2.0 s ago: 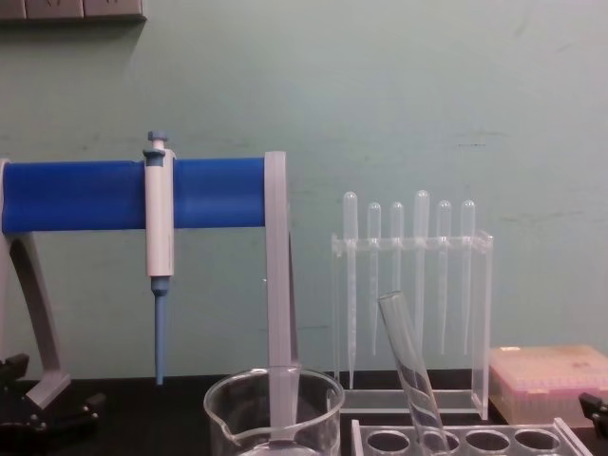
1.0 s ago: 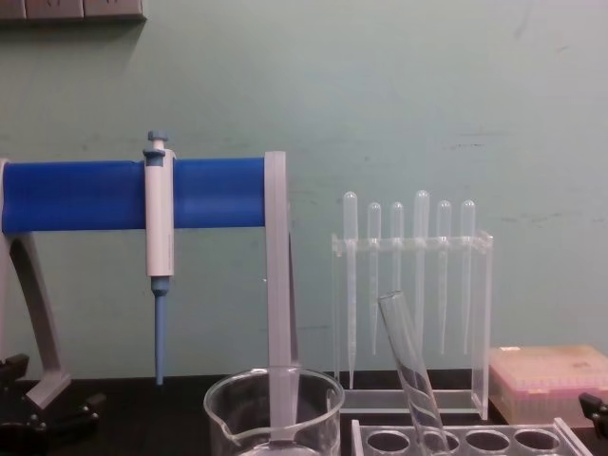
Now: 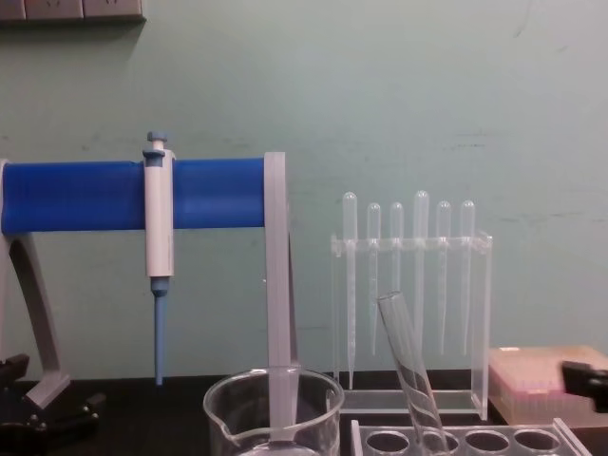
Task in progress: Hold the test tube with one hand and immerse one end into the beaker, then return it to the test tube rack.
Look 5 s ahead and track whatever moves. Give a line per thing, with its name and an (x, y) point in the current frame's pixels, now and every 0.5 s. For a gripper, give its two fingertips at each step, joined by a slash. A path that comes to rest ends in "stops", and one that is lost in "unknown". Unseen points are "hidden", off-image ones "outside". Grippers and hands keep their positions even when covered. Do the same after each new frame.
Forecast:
glass test tube: (426, 412) (426, 412) (426, 412) (426, 412) (435, 375) (440, 333) (445, 291) (446, 284) stops
robot's right gripper: (578, 380)/outside (423, 392)/(474, 339) (368, 404)/(410, 356) (381, 382)/(401, 360) (395, 335)/(407, 325) (417, 226)/(432, 221) stops

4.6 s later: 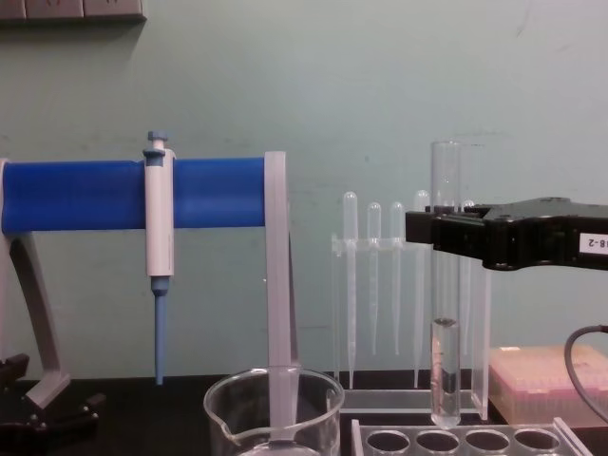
glass test tube: (446, 284) (446, 284) (446, 284) (446, 284) (446, 284) (446, 284) (377, 294) (309, 303) (278, 353) (277, 387) (277, 390)
robot's right gripper: (416, 230)/(430, 224) (416, 229)/(430, 224) (416, 229)/(430, 224) (416, 229)/(430, 224) (416, 229)/(430, 224) (416, 229)/(430, 224) (342, 157)/(358, 153) (260, 204)/(276, 199) (249, 315)/(265, 306) (249, 343)/(265, 333) (249, 343)/(265, 333)

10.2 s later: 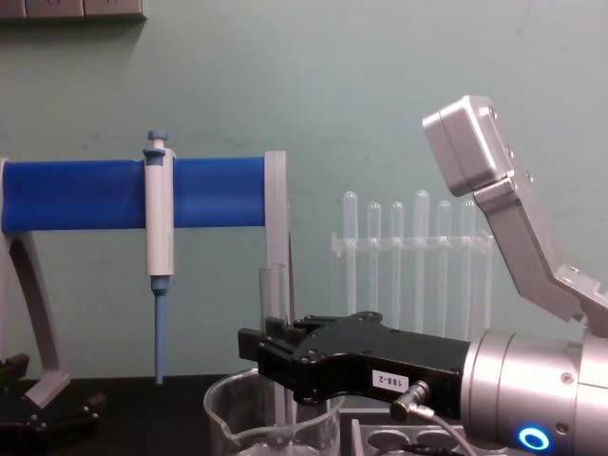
glass test tube: (277, 390) (277, 390) (277, 390) (277, 390) (277, 390) (277, 390) (277, 390) (277, 390) (277, 390) (277, 388) (294, 332)
robot's right gripper: (249, 342)/(265, 333) (249, 342)/(265, 333) (249, 342)/(265, 333) (249, 342)/(265, 332) (249, 342)/(265, 332) (249, 342)/(265, 332) (249, 342)/(265, 333) (249, 342)/(265, 333) (249, 342)/(265, 333) (249, 342)/(265, 333) (243, 289)/(260, 280)

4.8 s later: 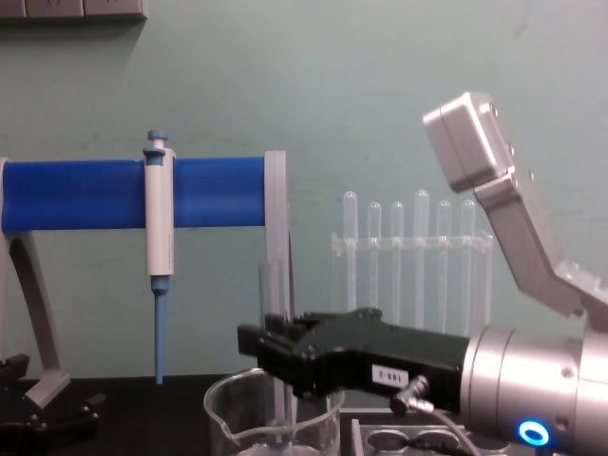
glass test tube: (277, 385) (319, 254) (365, 174) (419, 283) (426, 323) (428, 361) (427, 394) (427, 409) stops
robot's right gripper: (248, 338)/(265, 328) (252, 153)/(269, 148) (345, 121)/(361, 117) (387, 235)/(402, 229) (393, 266)/(408, 258) (395, 313)/(409, 304) (392, 356)/(406, 345) (386, 369)/(415, 345) (504, 396)/(563, 350) outside (606, 403)/outside

